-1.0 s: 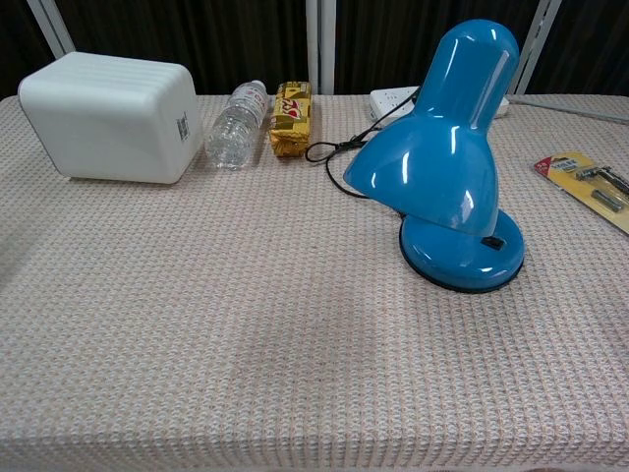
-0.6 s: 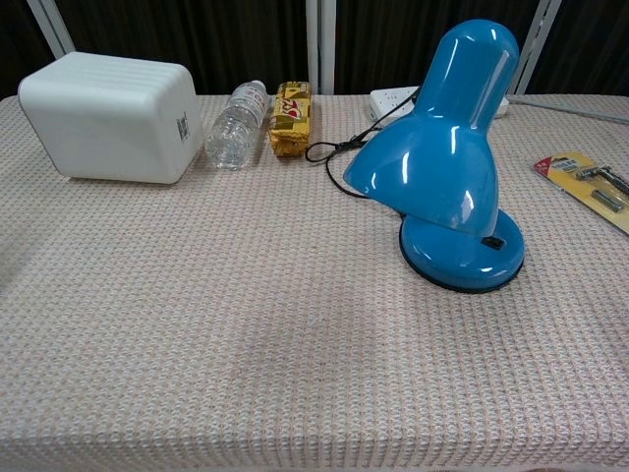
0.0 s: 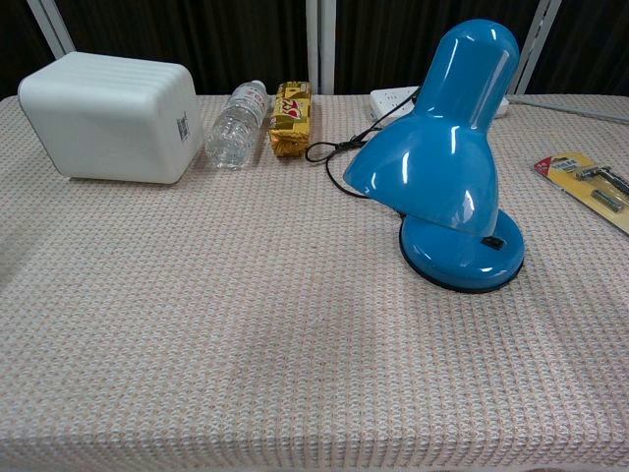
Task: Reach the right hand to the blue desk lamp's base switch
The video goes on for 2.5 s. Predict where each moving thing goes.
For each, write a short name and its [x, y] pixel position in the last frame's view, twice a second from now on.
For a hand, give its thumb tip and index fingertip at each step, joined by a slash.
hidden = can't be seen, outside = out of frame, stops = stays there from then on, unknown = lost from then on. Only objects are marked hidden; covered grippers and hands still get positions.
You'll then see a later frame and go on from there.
black and silver robot hand: outside [623, 254]/[548, 169] [608, 285]/[503, 198] [600, 307]/[493, 228] [604, 319]/[492, 239] [609, 326]/[494, 241]

